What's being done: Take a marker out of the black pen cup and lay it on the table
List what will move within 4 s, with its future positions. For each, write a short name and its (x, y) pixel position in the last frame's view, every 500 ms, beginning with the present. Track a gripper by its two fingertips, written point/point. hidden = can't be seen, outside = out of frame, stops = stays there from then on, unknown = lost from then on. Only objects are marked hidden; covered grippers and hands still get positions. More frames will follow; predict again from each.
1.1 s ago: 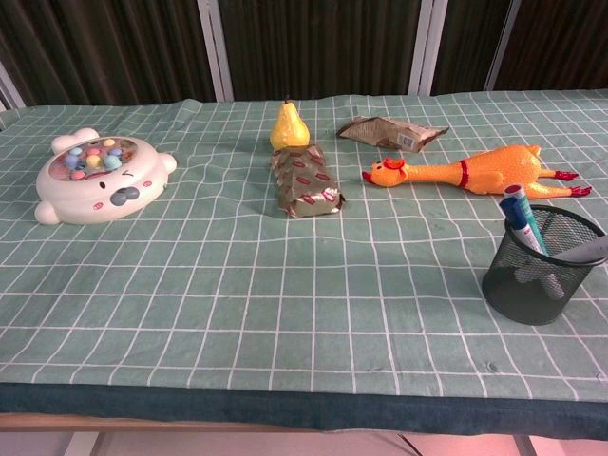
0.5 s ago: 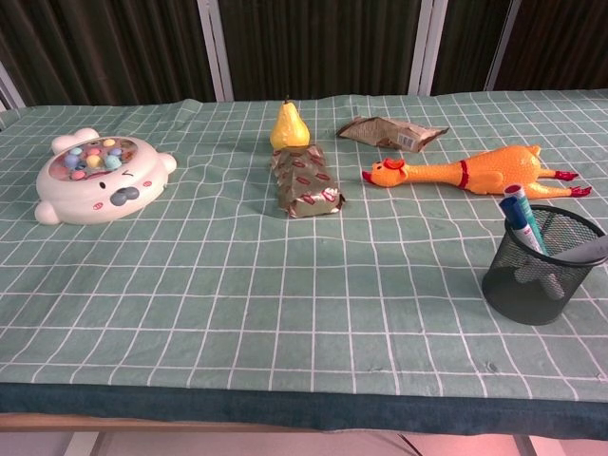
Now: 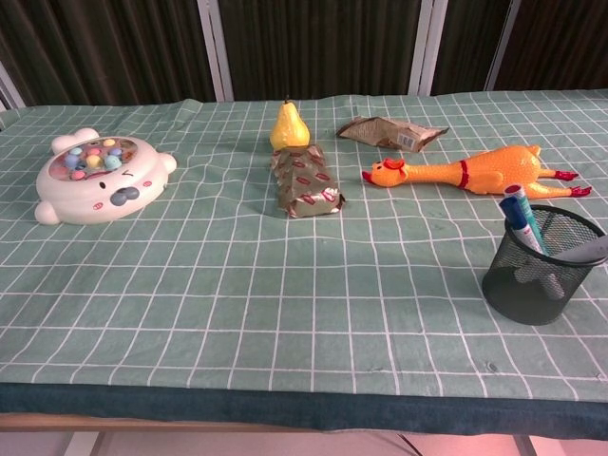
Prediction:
white marker with black cap: (564, 260) (563, 259) (560, 258) (557, 255) (554, 227) (529, 149) (465, 168) (428, 205) (420, 219)
gray gripper with black fingers: outside (603, 210)/(606, 254) (585, 228)/(602, 259) (575, 234)/(588, 256) (577, 199)/(591, 219) (558, 115)/(572, 137) (472, 146)/(480, 163) (420, 137)/(445, 193) outside

